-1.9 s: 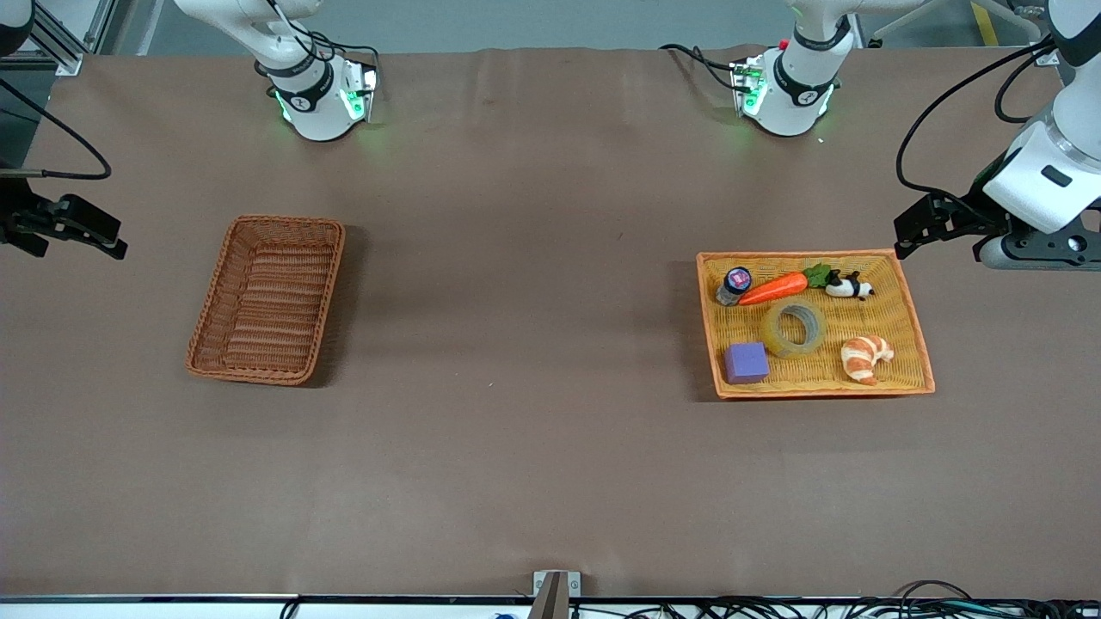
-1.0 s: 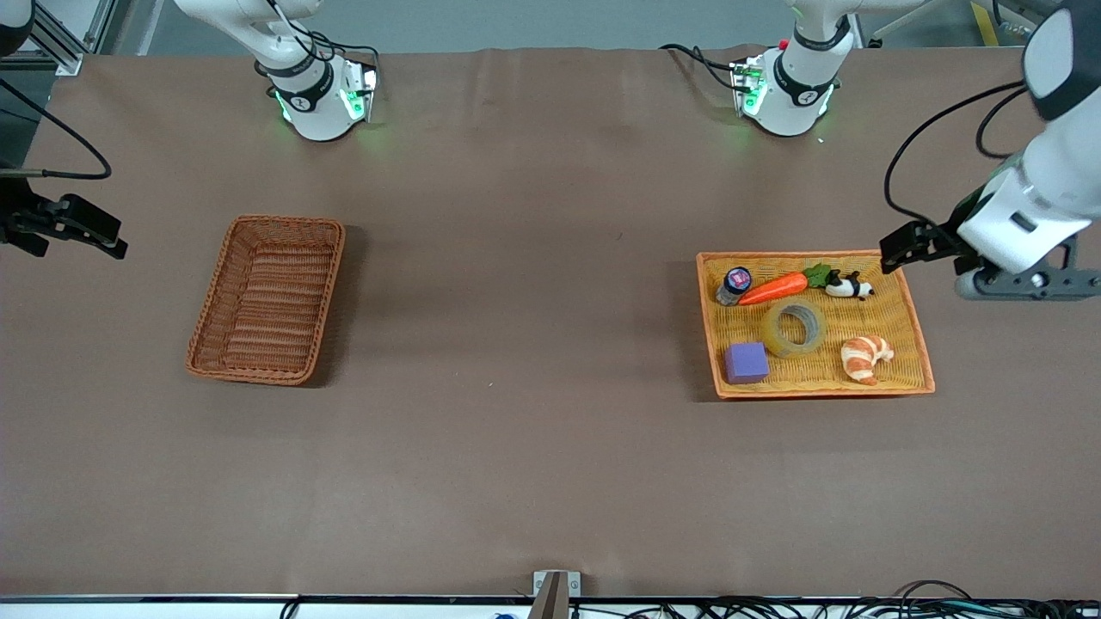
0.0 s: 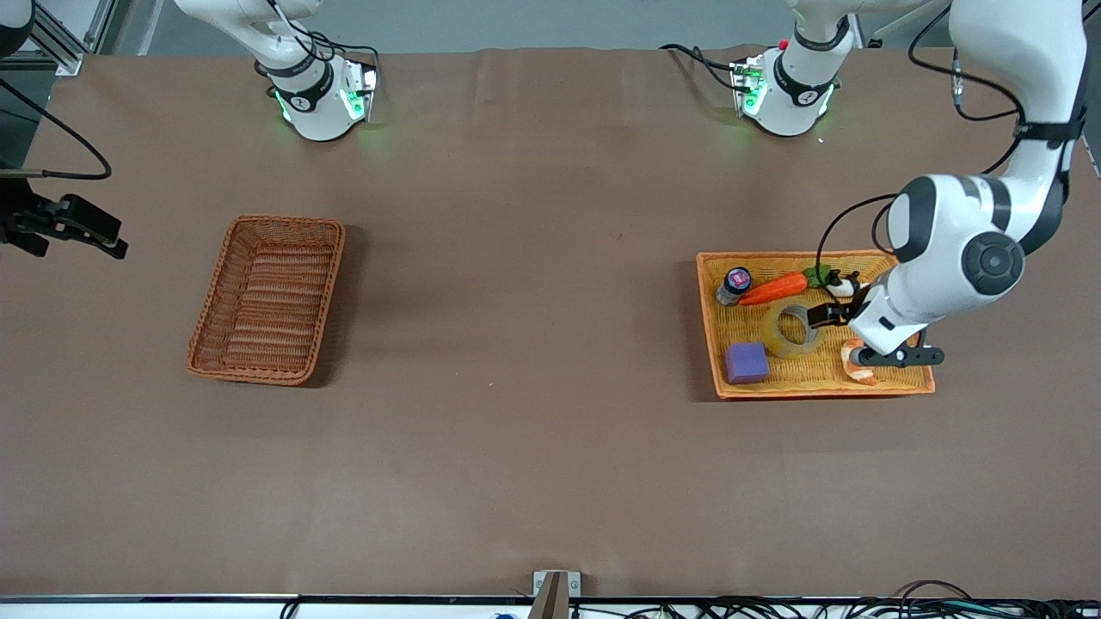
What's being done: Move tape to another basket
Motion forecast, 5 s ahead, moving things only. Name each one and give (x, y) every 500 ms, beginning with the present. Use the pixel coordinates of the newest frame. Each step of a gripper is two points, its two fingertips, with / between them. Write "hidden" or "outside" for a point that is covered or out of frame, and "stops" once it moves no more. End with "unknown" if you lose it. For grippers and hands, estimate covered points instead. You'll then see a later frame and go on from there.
yellowish tape roll: (793, 327) (793, 327) (793, 327) (807, 318) (681, 304) hidden hidden hidden hidden (521, 306) (521, 306)
robot's left gripper: (814, 323)/(862, 322) (789, 328)/(831, 327) (803, 331)/(814, 331) (823, 320)/(834, 320) (696, 308)/(707, 309) (570, 281)/(581, 282) (543, 302)/(553, 303) (526, 312)/(566, 316) (598, 321)/(655, 320) (746, 309)/(812, 302) (840, 264)/(908, 263)
robot's right gripper: (48, 250)/(121, 252) (48, 250)/(121, 252) (48, 250)/(122, 252) (49, 250)/(122, 252) (50, 250)/(123, 252) (51, 251)/(124, 253) (53, 251)/(125, 253) (68, 259)/(140, 259) (249, 293)/(314, 287) (404, 316)/(458, 311) (449, 323)/(498, 315)

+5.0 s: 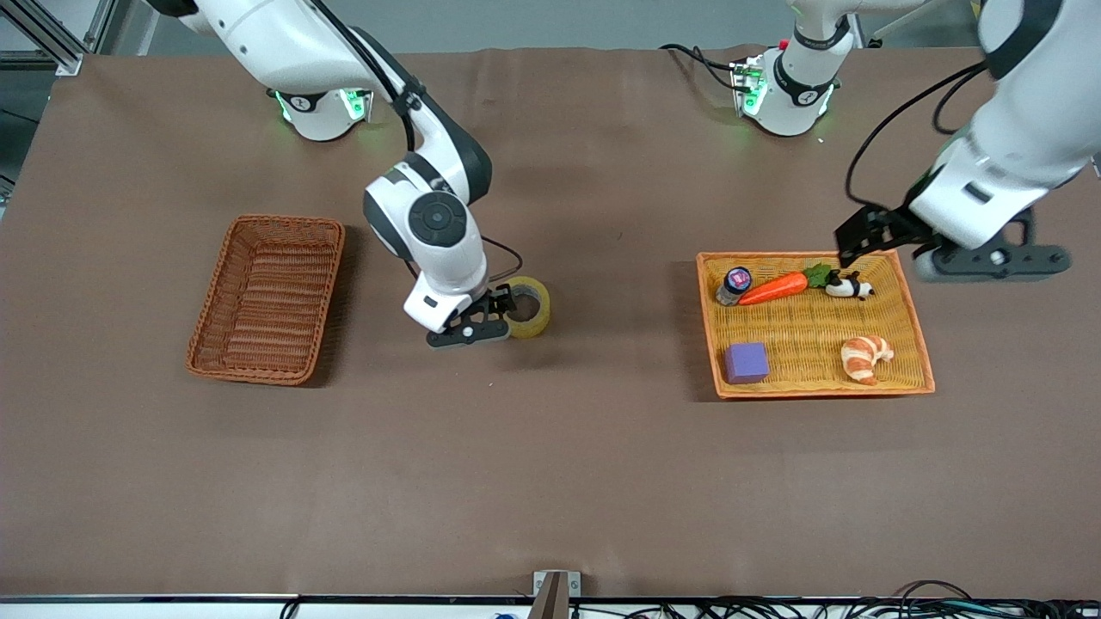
yellowish tape roll: (521, 306) (521, 306) (521, 306) (521, 306) (518, 308) (490, 318) (328, 320) (242, 298) (253, 292) (271, 292) (275, 292)
robot's left gripper: (846, 261)/(915, 261) (873, 242)/(942, 244) (882, 249)/(950, 249) (887, 257)/(955, 260) (879, 255)/(947, 259) (882, 254)/(950, 257) (879, 257)/(946, 260) stops
robot's right gripper: (450, 324)/(498, 316) (467, 320)/(511, 309) (477, 317)/(519, 304) (486, 315)/(524, 302) (498, 314)/(508, 311) (460, 327)/(471, 326) (290, 328)/(304, 327) (198, 309)/(211, 307) (220, 300)/(232, 299) (244, 298)/(256, 296) (208, 314)/(253, 307)

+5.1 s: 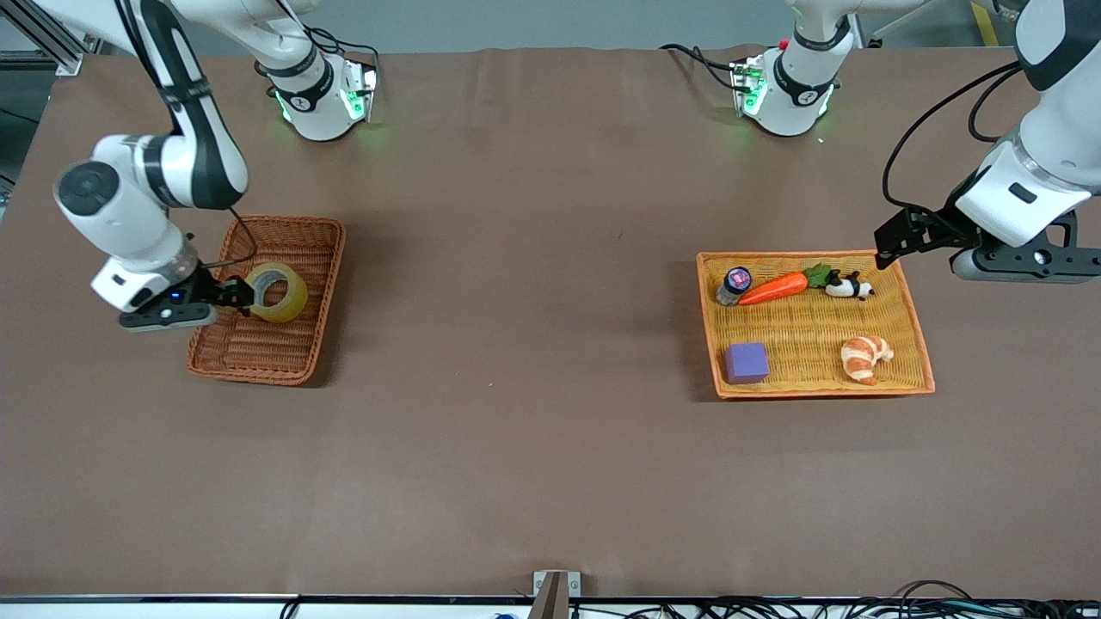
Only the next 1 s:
robot's right gripper: (190, 319)/(243, 313) (118, 314)/(181, 310) (56, 255)/(128, 255)

